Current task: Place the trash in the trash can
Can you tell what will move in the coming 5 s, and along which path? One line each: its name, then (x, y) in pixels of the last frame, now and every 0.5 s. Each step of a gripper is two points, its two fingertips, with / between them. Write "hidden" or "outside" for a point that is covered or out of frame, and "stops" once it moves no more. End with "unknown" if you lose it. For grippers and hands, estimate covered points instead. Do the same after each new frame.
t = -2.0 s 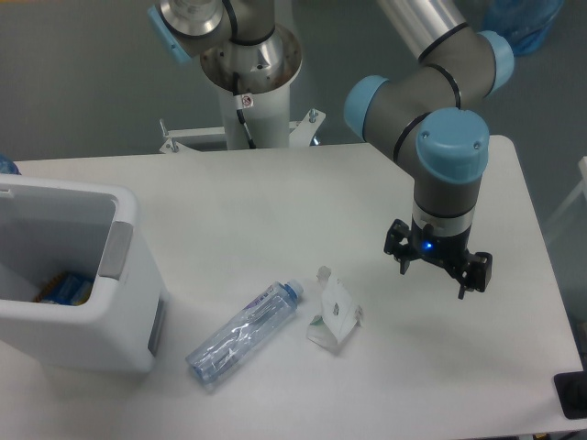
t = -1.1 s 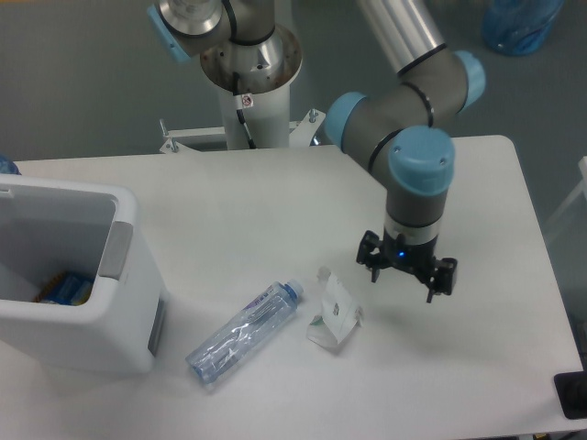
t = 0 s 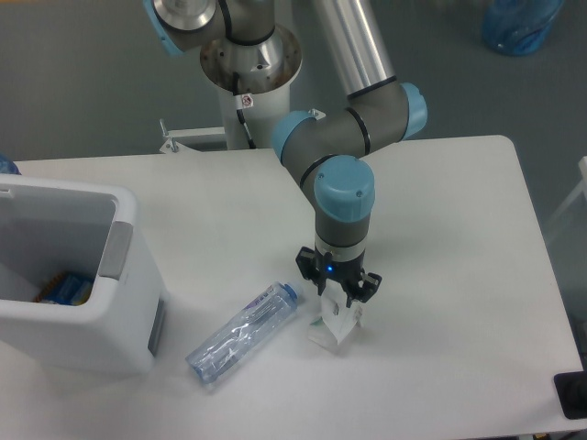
crumpled white wrapper: (335, 312) (338, 333) (326, 349) (268, 343) (124, 287) (49, 260) (68, 284) stops
gripper: (339, 299)/(336, 297) (347, 310)/(347, 310) (354, 342)/(354, 342) (301, 320)/(301, 320) (129, 248)/(129, 248) (62, 221)/(36, 211) (137, 271)/(65, 246) (271, 328)/(203, 311) (284, 345)/(232, 321) (249, 361)/(206, 332) (238, 379)/(197, 349)

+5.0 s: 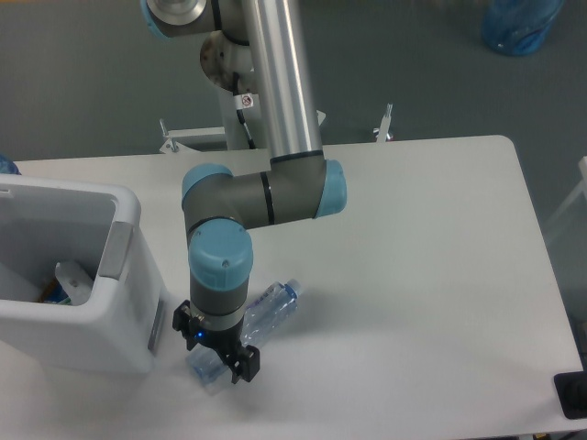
clear plastic bottle: (244, 334) (244, 334) (246, 334) (252, 333) (247, 340) (241, 348) (174, 304) (46, 237) (21, 219) (31, 233) (53, 282)
gripper: (238, 379)/(197, 349) (229, 387)/(191, 357) (228, 390)/(197, 366) (223, 384)/(210, 375) (261, 396)/(247, 387) (241, 397)/(223, 388) (165, 335)/(143, 319) outside outside outside (5, 268)/outside

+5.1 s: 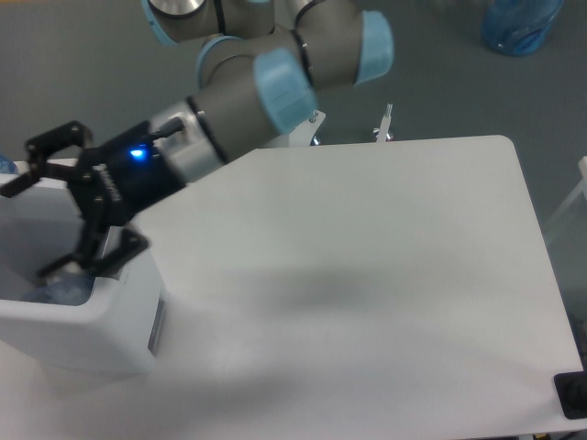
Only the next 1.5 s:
gripper: (38, 275)/(1, 201) (224, 302)/(167, 248) (395, 307)/(336, 282) (446, 296)/(393, 272)

